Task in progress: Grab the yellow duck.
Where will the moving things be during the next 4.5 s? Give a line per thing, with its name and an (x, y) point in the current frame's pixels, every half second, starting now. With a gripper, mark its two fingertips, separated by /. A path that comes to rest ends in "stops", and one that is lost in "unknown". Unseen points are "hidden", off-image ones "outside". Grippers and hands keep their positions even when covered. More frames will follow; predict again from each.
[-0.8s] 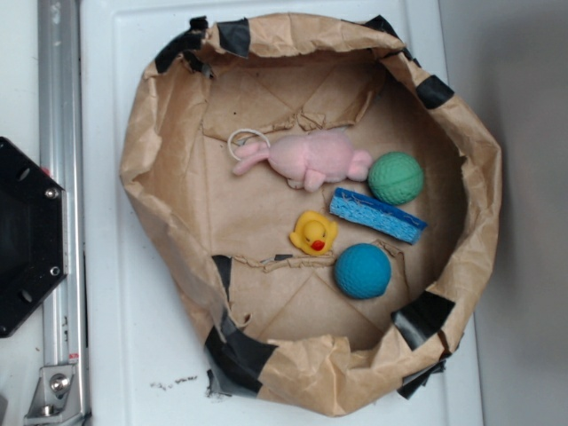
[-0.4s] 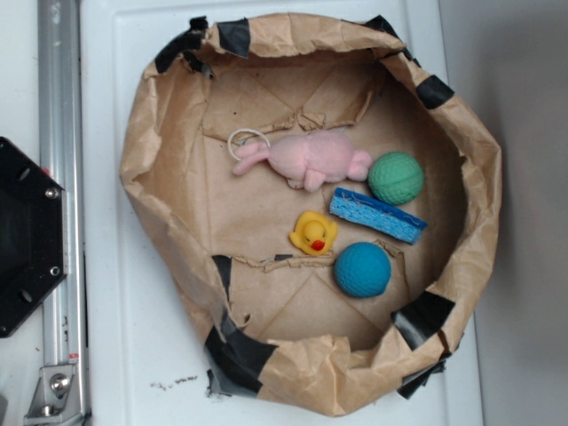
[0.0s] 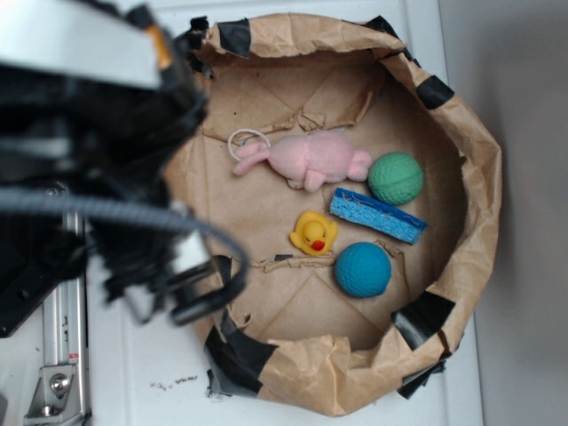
yellow rubber duck: (313, 233) (313, 233) hidden hidden hidden hidden (332, 233) (335, 239) (313, 249) hidden
blue ball: (362, 270) (362, 270) (362, 270) (359, 284) (356, 317) (359, 332) (358, 329) (357, 329) (343, 338) (332, 350)
blue sponge: (378, 216) (378, 216) (378, 216) (378, 216) (378, 216) (378, 216) (378, 216) (392, 224) (397, 229) (398, 230)
pink plush bunny: (307, 159) (307, 159) (307, 159) (307, 159) (307, 159) (307, 159) hidden (318, 144) stops
black robot gripper: (173, 120)/(192, 250) (306, 125)/(314, 234) (330, 151)/(331, 252) (331, 184)/(326, 278) (315, 217)/(302, 308) (318, 189)/(304, 281) (347, 170)/(348, 264) (367, 174)/(372, 263) (339, 180)/(345, 276) (321, 155)/(331, 275)

